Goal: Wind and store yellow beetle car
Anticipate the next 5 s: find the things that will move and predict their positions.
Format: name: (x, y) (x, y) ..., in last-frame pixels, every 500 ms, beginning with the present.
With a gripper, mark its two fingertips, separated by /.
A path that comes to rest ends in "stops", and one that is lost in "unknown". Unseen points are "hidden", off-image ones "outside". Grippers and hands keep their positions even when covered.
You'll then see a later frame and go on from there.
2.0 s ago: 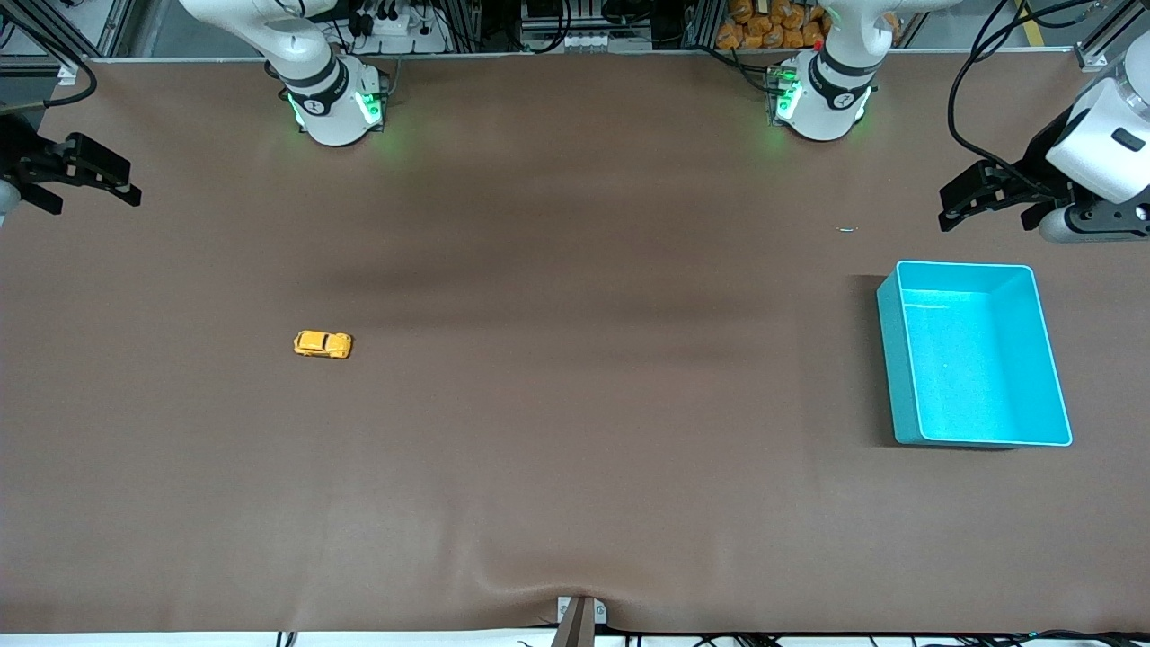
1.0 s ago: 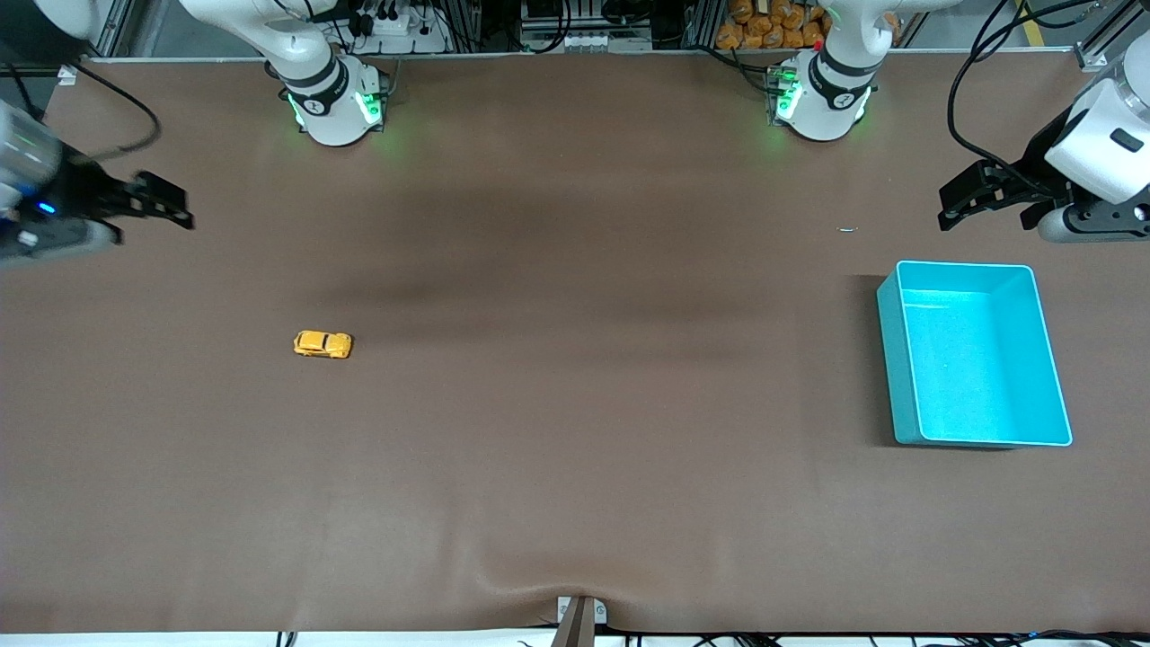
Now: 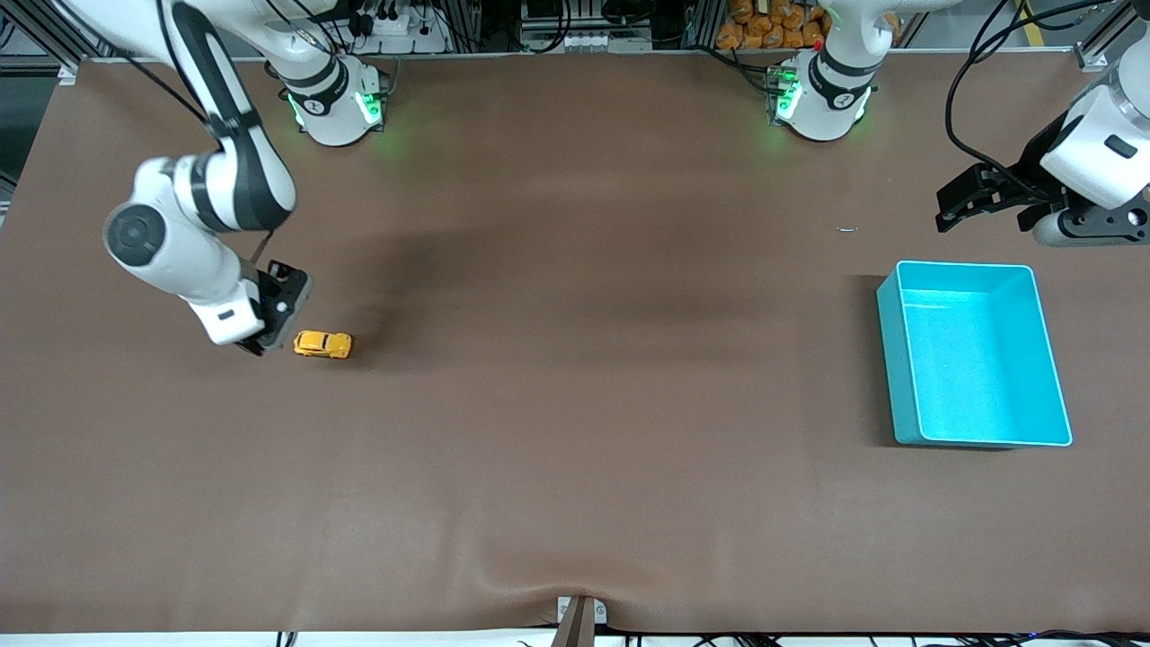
robot's right gripper: (276, 342)/(300, 297) (310, 354)/(323, 313) (317, 353)/(325, 319) (320, 352)/(324, 334) (321, 352)/(325, 333) (323, 352)/(325, 334) (324, 352)/(327, 334) (319, 353)/(322, 334) (310, 353)/(314, 335) (306, 353)/(310, 335) (298, 353)/(302, 335)

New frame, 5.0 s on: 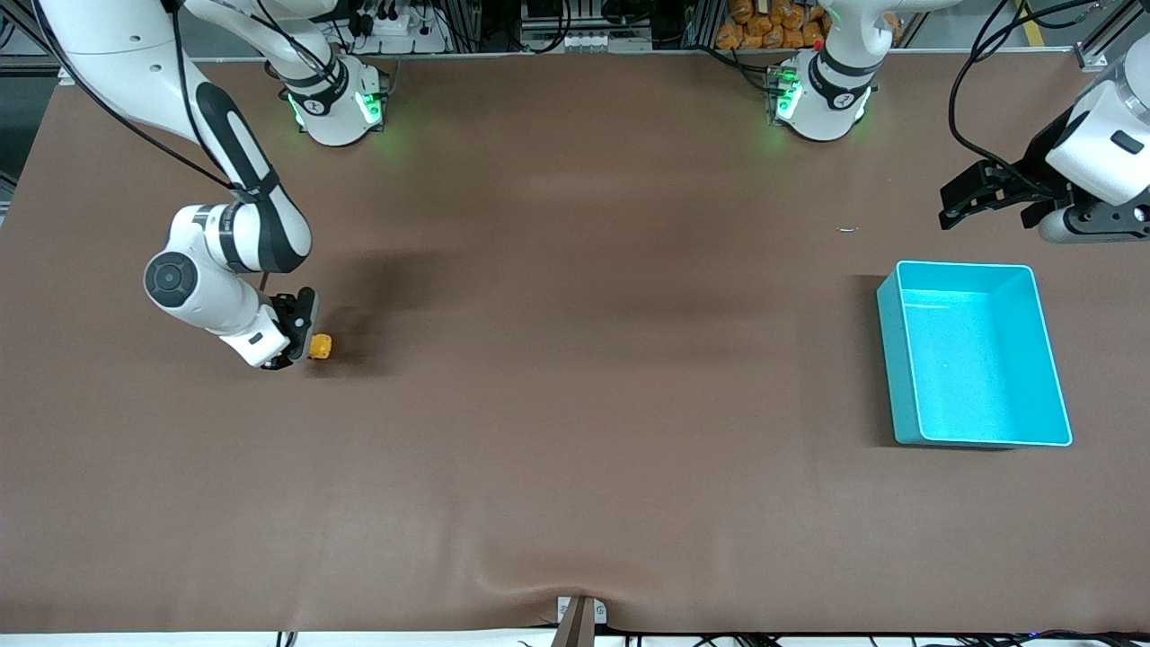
yellow beetle toy car: (304, 345) (293, 345) (284, 345) (271, 345) (255, 345) (239, 345) (245, 346) (375, 357) (604, 367) (771, 368) (847, 363)
robot's right gripper: (299, 353)/(303, 335) (289, 353)/(292, 335) (279, 353)/(282, 335) (266, 354)/(270, 336) (252, 354)/(256, 336) (228, 353)/(233, 335) (222, 366)/(231, 331) (197, 370)/(208, 324) (198, 369)/(208, 323) (176, 380)/(190, 333) (83, 405)/(126, 356)

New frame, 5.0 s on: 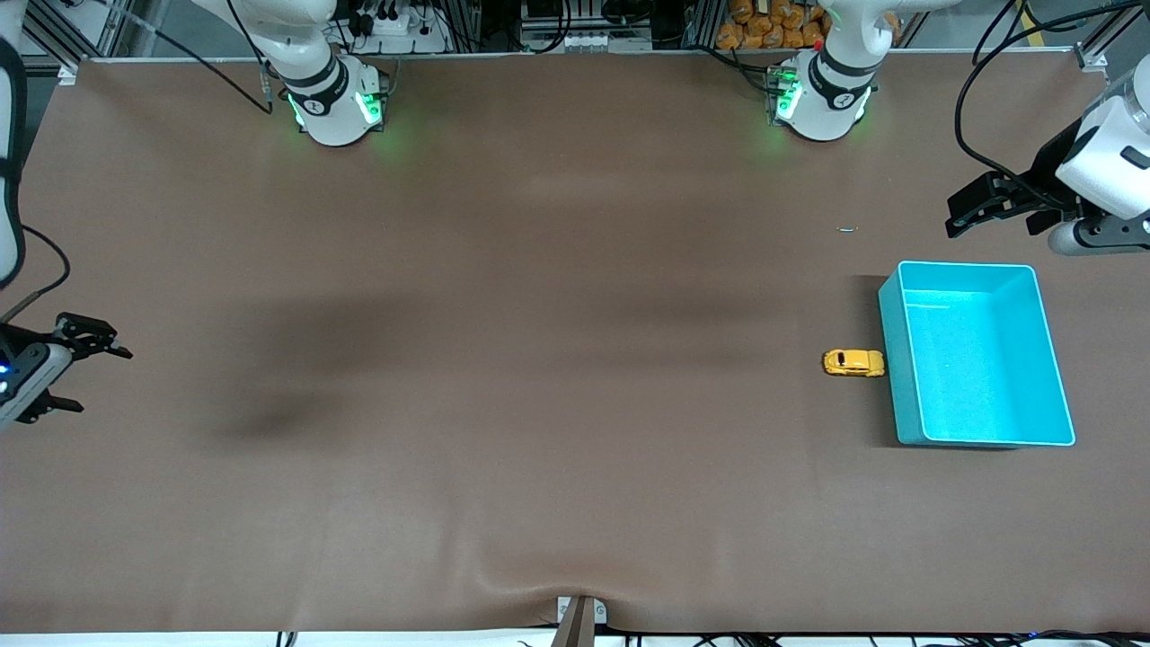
yellow beetle toy car: (854, 363) (854, 363) (854, 363) (854, 363) (854, 363) (854, 363) (854, 363) (854, 364) (856, 367) (871, 375) (891, 381)
robot's left gripper: (952, 231)/(1026, 228) (949, 271)/(1013, 257) (922, 336)/(966, 297) (907, 360)/(935, 311) (884, 374)/(884, 322) (867, 368)/(864, 321) (862, 371)/(860, 327) (856, 380)/(854, 336) (852, 375)/(850, 353) (870, 388)/(867, 365) (897, 395)/(896, 370)
robot's right gripper: (81, 404)/(127, 355) (77, 353)/(137, 320) (31, 304)/(107, 284) (44, 266)/(120, 251) (71, 242)/(145, 227) (61, 229)/(138, 214) (51, 227)/(130, 213) stops

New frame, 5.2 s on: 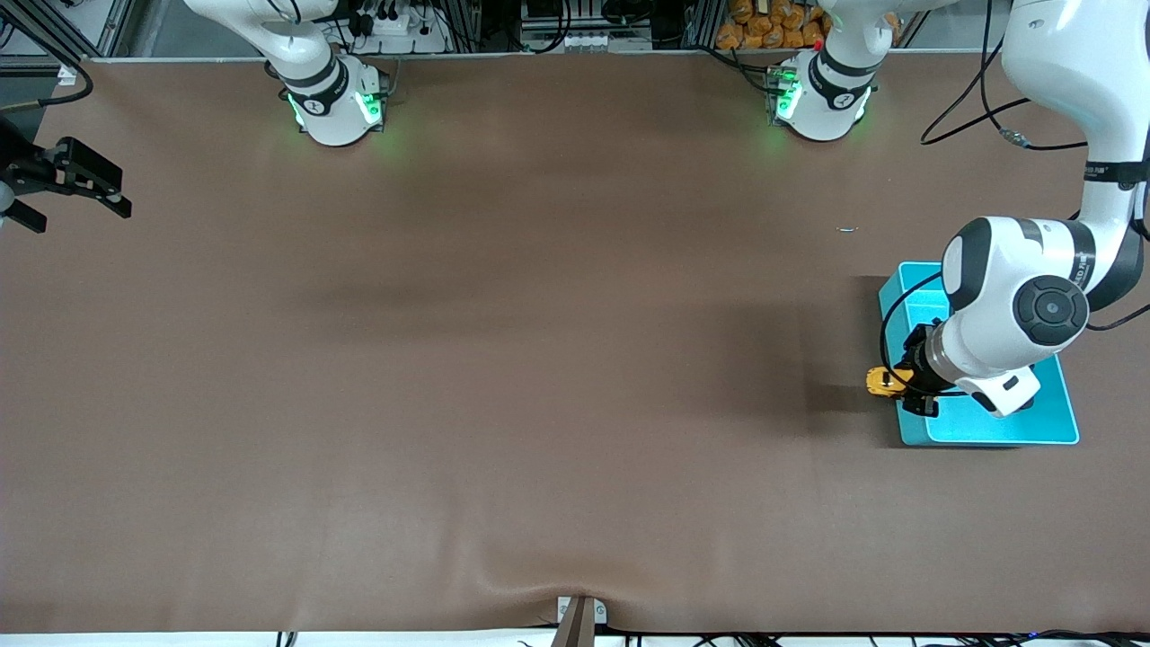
yellow beetle toy car: (897, 383) (924, 372) (960, 365) (977, 361) (995, 360) (982, 368) (968, 372) (960, 372) stops
robot's left gripper: (899, 395)/(899, 370) (918, 382)/(926, 358) (948, 370)/(966, 353) (962, 360)/(986, 351) (985, 354)/(1012, 353) (968, 363)/(993, 364) (960, 370)/(984, 371) (946, 368)/(969, 368) (944, 367)/(967, 368) (938, 369)/(982, 369) (943, 366)/(996, 368)

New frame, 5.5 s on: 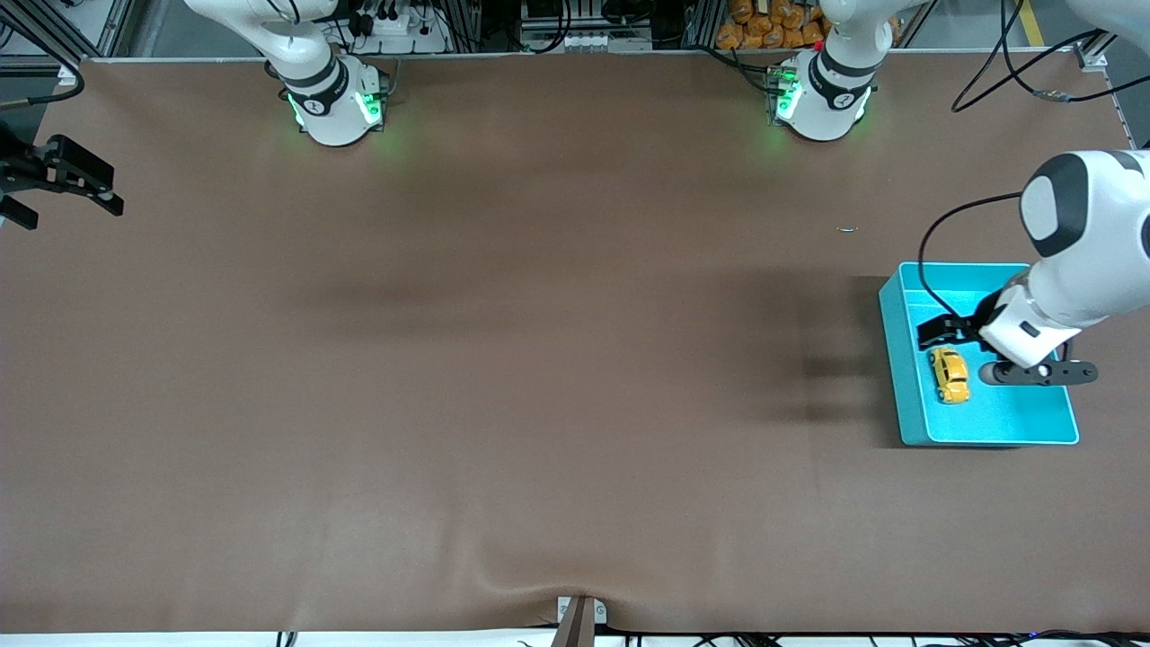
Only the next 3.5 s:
robot's left gripper: (921, 346)/(978, 346) (877, 324)/(937, 324) (930, 281)/(1001, 283) (935, 267)/(1008, 268) (939, 237)/(1012, 239) (924, 222)/(998, 225) stops

